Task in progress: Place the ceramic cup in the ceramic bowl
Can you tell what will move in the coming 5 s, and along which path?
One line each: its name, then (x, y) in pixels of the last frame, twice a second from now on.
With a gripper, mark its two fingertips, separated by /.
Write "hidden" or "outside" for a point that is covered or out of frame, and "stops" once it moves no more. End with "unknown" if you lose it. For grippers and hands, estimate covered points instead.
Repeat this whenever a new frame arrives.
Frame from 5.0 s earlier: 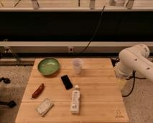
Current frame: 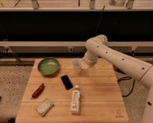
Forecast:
translucent white cup: (77, 66) (76, 66) (74, 67) (72, 67) (71, 68) (69, 68) (67, 68) (66, 69) (64, 69) (62, 70) (60, 70)
black smartphone: (67, 82) (67, 83) (66, 83) (66, 83) (66, 83) (66, 84) (66, 84) (66, 84) stops
robot's right gripper: (92, 75)/(84, 62) (91, 77)/(83, 65) (90, 78)/(82, 66) (89, 79)/(81, 68) (89, 79)/(82, 69) (87, 76)/(85, 73) (84, 73)/(83, 72) (81, 71)/(81, 70) (75, 68)/(74, 67) (70, 68)/(69, 67) (66, 67)/(65, 66)

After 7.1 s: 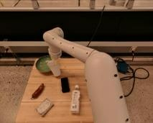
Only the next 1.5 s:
translucent white cup: (54, 68) (55, 65) (51, 61) (48, 58)
robot's right gripper: (58, 64)/(57, 63) (58, 60)/(57, 60) (56, 53)/(55, 52) (51, 51)/(50, 50)

